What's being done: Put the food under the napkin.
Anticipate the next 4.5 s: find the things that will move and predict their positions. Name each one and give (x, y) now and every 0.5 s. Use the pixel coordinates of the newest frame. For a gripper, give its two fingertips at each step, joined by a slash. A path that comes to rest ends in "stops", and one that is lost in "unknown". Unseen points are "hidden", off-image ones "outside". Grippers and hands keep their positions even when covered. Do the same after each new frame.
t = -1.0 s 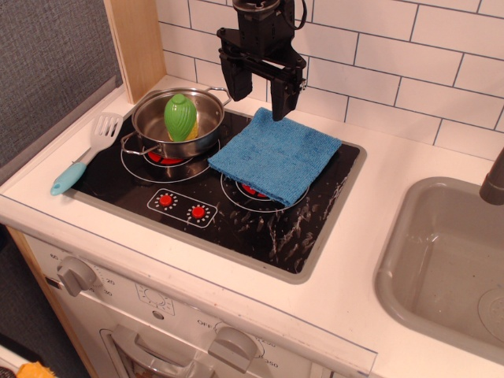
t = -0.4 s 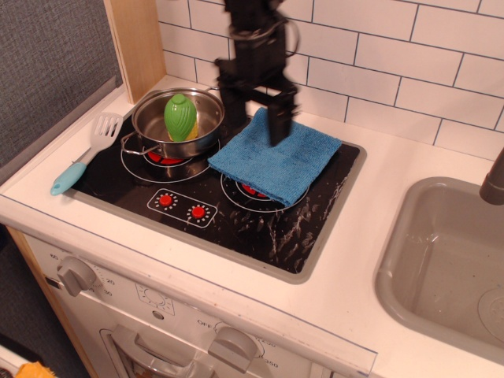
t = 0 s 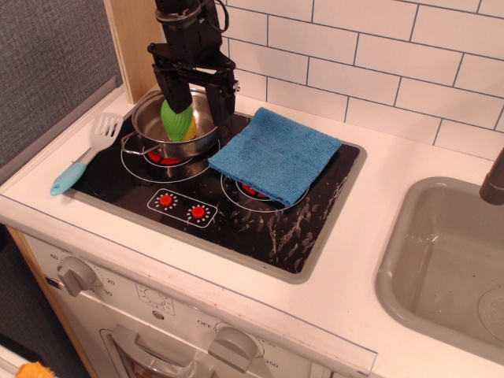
green and yellow toy corn: (179, 120) (181, 119) (180, 120) (182, 113) (184, 106) (197, 129) (224, 198) (232, 214) stops
black robot gripper: (180, 112)/(221, 125) (166, 99)/(206, 110) (155, 87)/(192, 99) (164, 92)/(197, 104) (172, 98)/(202, 109) (186, 119)/(215, 135) (215, 187)/(244, 204) (222, 203)/(258, 224) (219, 176)/(259, 201) (220, 167)/(266, 195)

